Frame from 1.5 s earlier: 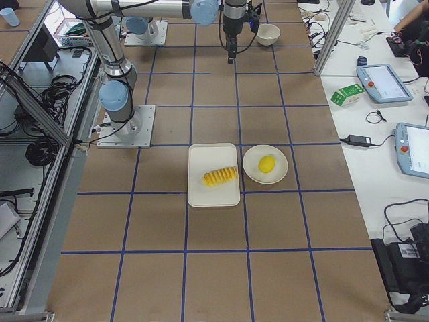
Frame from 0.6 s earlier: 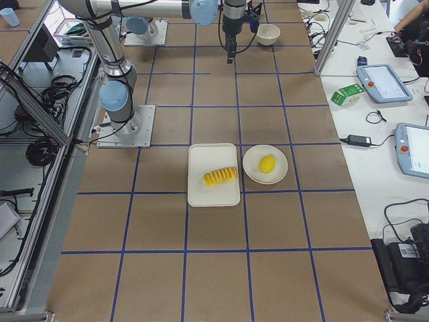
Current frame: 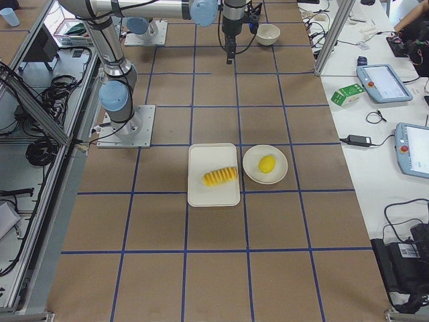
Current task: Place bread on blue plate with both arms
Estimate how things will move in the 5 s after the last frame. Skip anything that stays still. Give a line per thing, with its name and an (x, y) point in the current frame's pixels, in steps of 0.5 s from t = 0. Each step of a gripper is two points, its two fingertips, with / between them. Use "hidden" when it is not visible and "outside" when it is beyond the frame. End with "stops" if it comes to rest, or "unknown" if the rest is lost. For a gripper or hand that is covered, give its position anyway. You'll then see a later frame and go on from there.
robot's right gripper: (227, 50)/(229, 63) (227, 50)/(228, 64) (226, 57)/(228, 70) (225, 89)/(226, 105) (215, 132)/(218, 150) (211, 157)/(215, 175) (214, 166)/(220, 183) (214, 169)/(220, 186) (215, 170)/(221, 187) (217, 175)/(221, 185) (220, 179)/(221, 182)

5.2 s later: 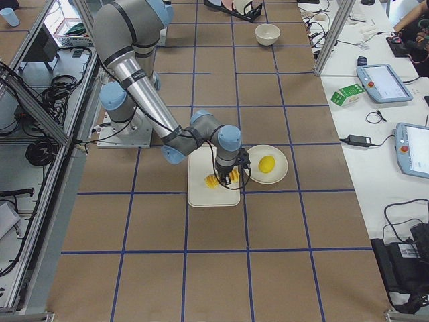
ridged yellow bread: (222, 178) (221, 176) (221, 168) (221, 155) (222, 140) (221, 131) (221, 123) (220, 116) (221, 104) (223, 93) (226, 81)
blue plate: hidden hidden hidden hidden hidden hidden hidden (247, 47) (241, 58) (237, 67) (235, 72)
robot's left gripper: outside outside outside outside outside outside outside (247, 31)/(247, 31) (241, 48)/(241, 48) (237, 56)/(237, 56) (236, 59)/(237, 60)
robot's right gripper: (221, 180)/(222, 182) (220, 178)/(221, 180) (219, 174)/(219, 176) (220, 159)/(220, 161) (220, 142)/(221, 144) (219, 129)/(219, 131) (219, 123)/(219, 126) (219, 117)/(219, 119) (220, 106)/(220, 108) (221, 95)/(221, 97) (225, 82)/(224, 84)

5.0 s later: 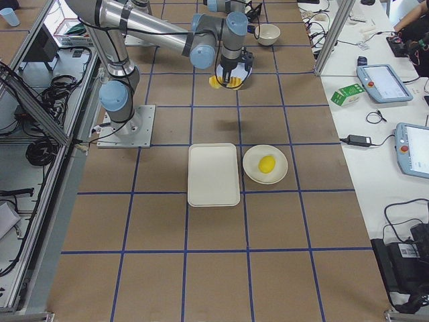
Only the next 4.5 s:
ridged yellow bread: (225, 82) (230, 76) (235, 71) stops
robot's left gripper: (236, 60)/(237, 60) (241, 50)/(244, 52) (249, 26)/(253, 31) outside/(244, 3) outside stops
robot's right gripper: (224, 83)/(224, 85) (228, 77)/(228, 79) (234, 72)/(234, 74) (233, 71)/(233, 73) (232, 69)/(232, 77) (236, 61)/(235, 74) (239, 54)/(239, 68) (234, 40)/(236, 53) (231, 39)/(233, 53) (230, 40)/(233, 53)

